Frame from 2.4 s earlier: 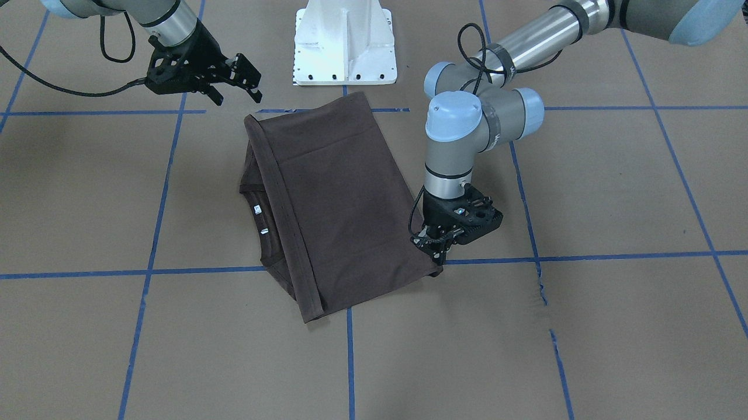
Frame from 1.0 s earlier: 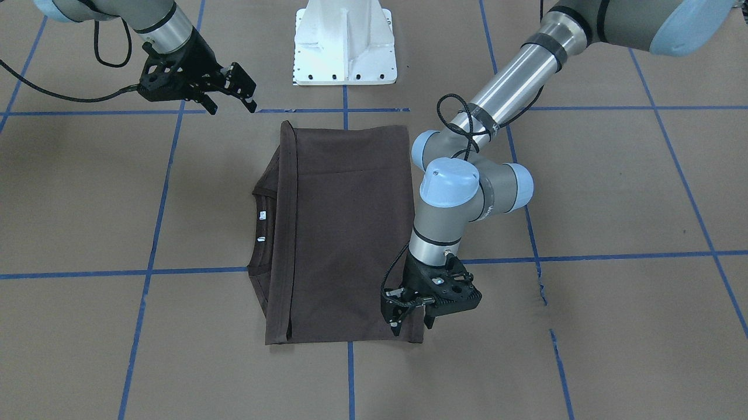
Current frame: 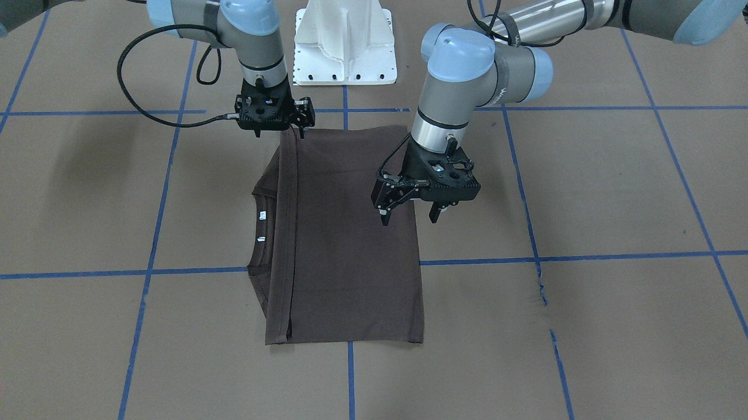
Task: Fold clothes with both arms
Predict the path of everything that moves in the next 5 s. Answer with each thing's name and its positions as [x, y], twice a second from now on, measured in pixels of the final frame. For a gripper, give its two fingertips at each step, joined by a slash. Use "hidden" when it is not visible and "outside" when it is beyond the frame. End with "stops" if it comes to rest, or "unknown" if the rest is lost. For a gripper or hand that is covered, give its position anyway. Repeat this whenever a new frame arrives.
robot's left gripper: [430, 222]/[385, 223] [429, 211]/[386, 212] [428, 210]/[386, 211] [426, 209]/[384, 211] [425, 209]/[383, 210] [423, 207]/[380, 208] [421, 205]/[379, 206] [425, 185]/[386, 186] [421, 140]/[391, 149] [412, 124]/[385, 135] [410, 125]/[386, 135]
robot's right gripper: [301, 136]/[261, 135] [306, 136]/[268, 135] [303, 139]/[265, 138] [296, 141]/[259, 140] [287, 145]/[249, 142] [263, 147]/[224, 143] [256, 148]/[215, 146] [275, 150]/[232, 151] [287, 132]/[243, 135] [296, 127]/[254, 131] [296, 126]/[253, 131]

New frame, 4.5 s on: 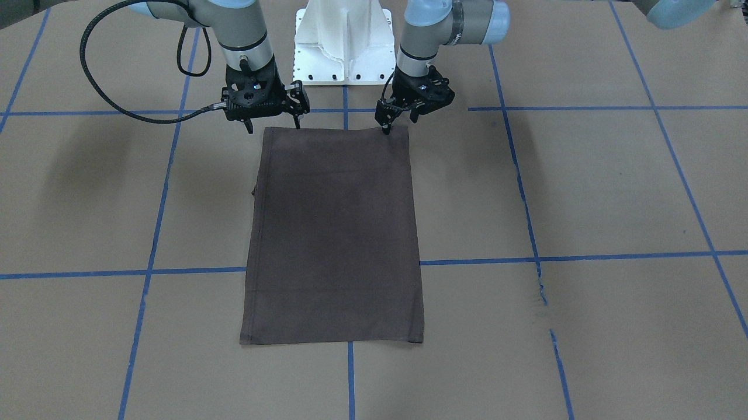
robot's left gripper: [412, 124]/[385, 135] [410, 125]/[386, 135] [408, 127]/[387, 136] [401, 131]/[389, 136] [394, 133]/[393, 133] stops
robot's right gripper: [296, 127]/[253, 131] [296, 126]/[253, 131] [295, 126]/[251, 130] [289, 124]/[246, 129] [289, 124]/[246, 129] [301, 124]/[260, 121] [302, 136]/[269, 125] [297, 144]/[266, 129] [294, 147]/[263, 132] stops

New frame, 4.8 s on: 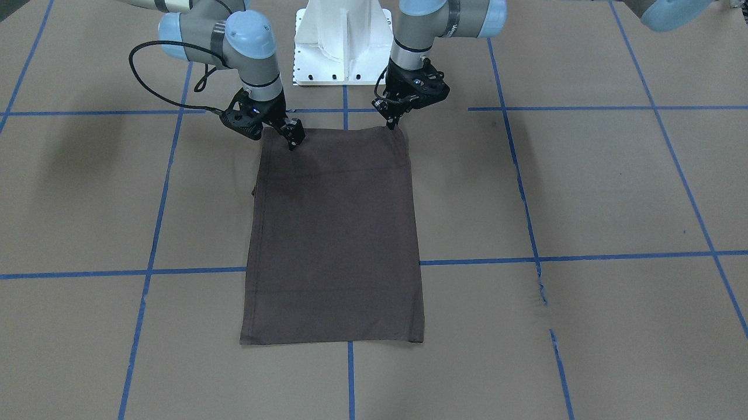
dark brown T-shirt: [334, 237] [334, 237] [334, 237] [334, 237] [334, 238] [335, 235] [336, 225] [344, 201] [351, 181] [351, 197] [352, 209]
robot's left gripper: [391, 130]/[390, 130] [392, 130]/[390, 130] [392, 130]/[390, 130] [392, 130]/[391, 131] [392, 130]/[391, 131] [392, 130]/[391, 130] [389, 118]/[388, 118] [387, 75]/[386, 76] [388, 68]/[387, 68] [400, 106]/[398, 106] [412, 144]/[411, 144]
robot's right gripper: [292, 148]/[261, 132] [292, 148]/[262, 133] [291, 150]/[264, 136] [290, 149]/[271, 140] [285, 147]/[283, 146] [287, 147]/[286, 146] [289, 133]/[287, 132] [285, 109]/[283, 109] [287, 106]/[286, 106] [288, 141]/[286, 141] [287, 187]/[285, 187]

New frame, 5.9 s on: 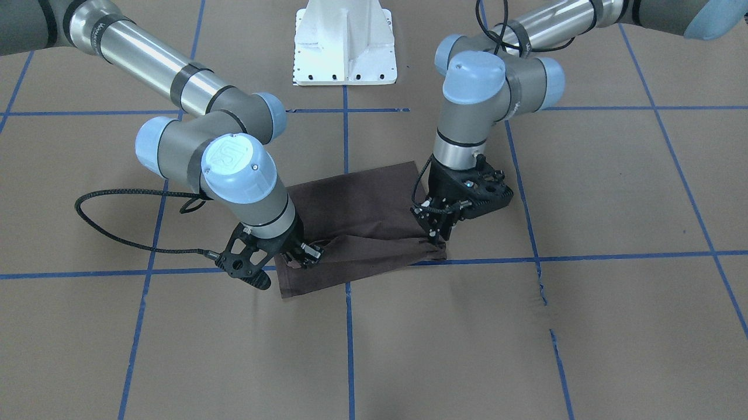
robot's left gripper: [442, 240]/[436, 242] [509, 286]/[469, 298] [571, 268]/[525, 271] outside/[706, 233] outside outside outside outside outside stops
robot's right gripper: [304, 263]/[292, 257] [276, 314]/[234, 296] [172, 318]/[121, 306] outside outside outside outside outside outside outside outside

